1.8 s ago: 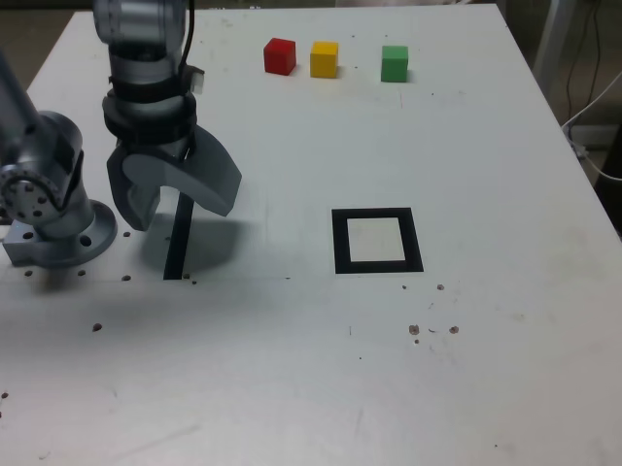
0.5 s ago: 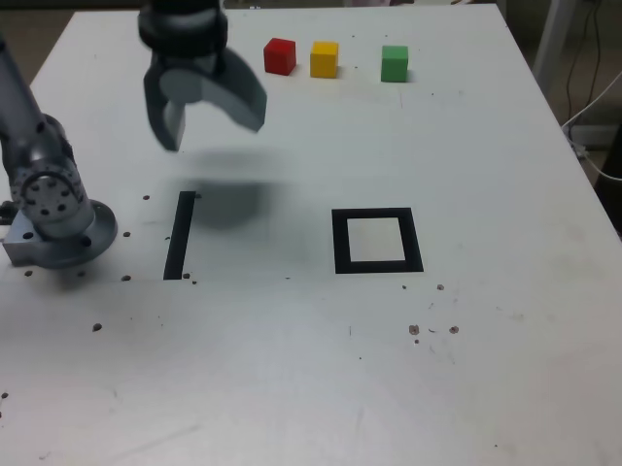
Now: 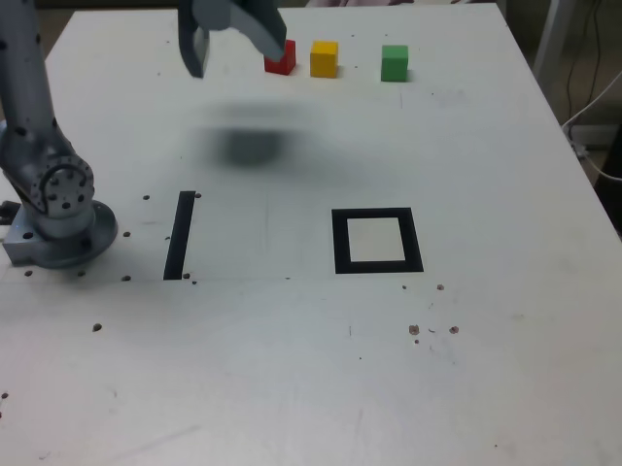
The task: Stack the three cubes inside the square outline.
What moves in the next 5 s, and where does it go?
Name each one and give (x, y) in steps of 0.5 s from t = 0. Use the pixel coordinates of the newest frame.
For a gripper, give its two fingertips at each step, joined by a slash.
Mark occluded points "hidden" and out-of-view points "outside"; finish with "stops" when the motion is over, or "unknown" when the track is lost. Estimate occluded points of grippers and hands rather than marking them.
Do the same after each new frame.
red cube: (280, 56) (280, 56) (280, 56) (280, 56) (280, 56) (277, 57) (269, 58) (263, 58) (268, 58) (283, 91) (306, 143)
gripper: (281, 80)/(208, 68) (303, 54)/(240, 38) (307, 59)/(249, 44) (308, 71)/(252, 55) (302, 75)/(248, 59) (296, 85)/(248, 69) (271, 80)/(249, 73) (270, 80)/(252, 75) (274, 70)/(255, 64) (293, 110)/(270, 105) (319, 167)/(294, 161)

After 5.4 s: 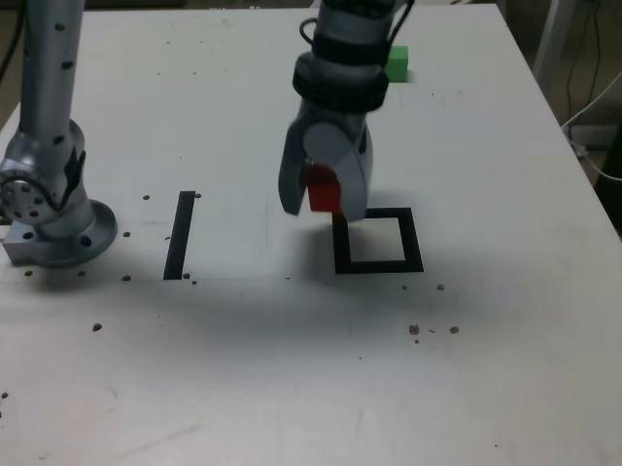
red cube: (325, 187) (355, 226) (363, 226) (369, 224) stops
gripper: (335, 219)/(309, 211) (365, 259)/(339, 252) (370, 258)/(344, 251) (385, 253)/(352, 246) (428, 262)/(345, 241) (404, 216)/(321, 202) (362, 134)/(287, 123) (354, 88)/(285, 74) (352, 68)/(290, 53) (349, 83)/(297, 69) (326, 87)/(308, 81)

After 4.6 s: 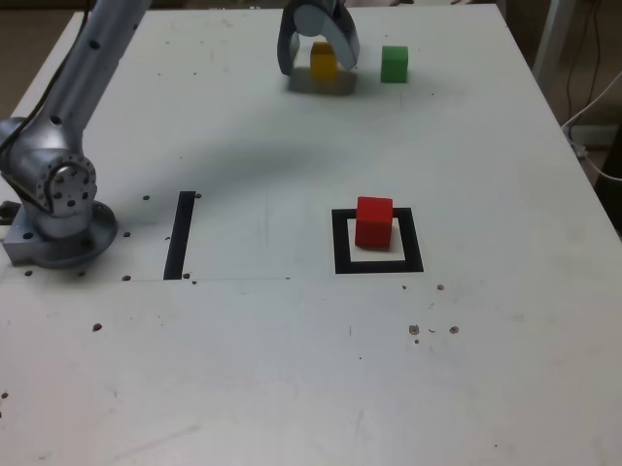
yellow cube: (324, 59) (323, 60) (319, 60) (326, 56) (340, 84) (351, 137) (362, 177) (370, 193) stops
gripper: (345, 86)/(299, 73) (326, 87)/(308, 82) (325, 88)/(307, 83) (338, 85)/(318, 79) (350, 113)/(327, 108) (362, 183)/(336, 176) (375, 225)/(348, 217) (381, 234)/(354, 226) (381, 228)/(354, 221) (396, 239)/(353, 227) (441, 250)/(353, 227)

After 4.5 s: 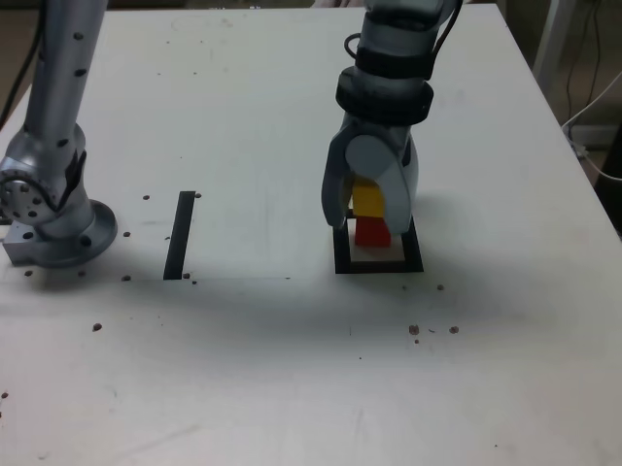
green cube: hidden hidden hidden (395, 64) (395, 64) (395, 64) (395, 64) (393, 65) (388, 66) (393, 59) (381, 69)
gripper: (396, 239)/(353, 227) (441, 250)/(353, 227) (419, 176)/(335, 162) (409, 94)/(336, 85) (421, 69)/(354, 61) (430, 82)/(369, 74) (414, 90)/(379, 86) (401, 90)/(383, 88) (401, 92)/(383, 89) (405, 86)/(386, 82) (393, 95)/(369, 91)

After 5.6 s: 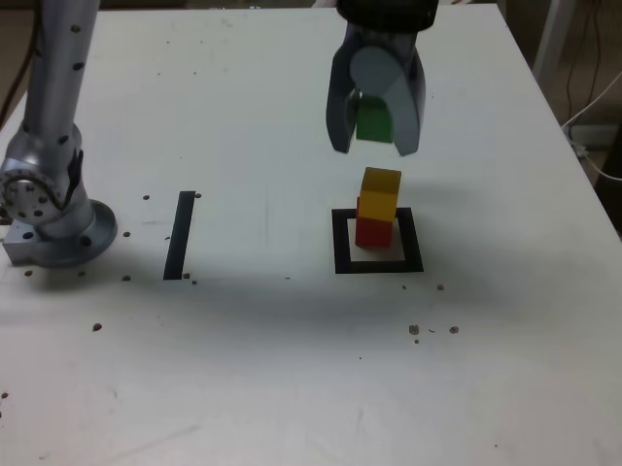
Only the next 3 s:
green cube: (375, 118) (376, 141) (376, 159) (380, 166) stops
gripper: (386, 156)/(361, 151) (383, 186)/(357, 180) (388, 199)/(361, 193) (449, 217)/(358, 196) (451, 198)/(355, 182) (378, 165)/(283, 155) (278, 209)/(190, 193)

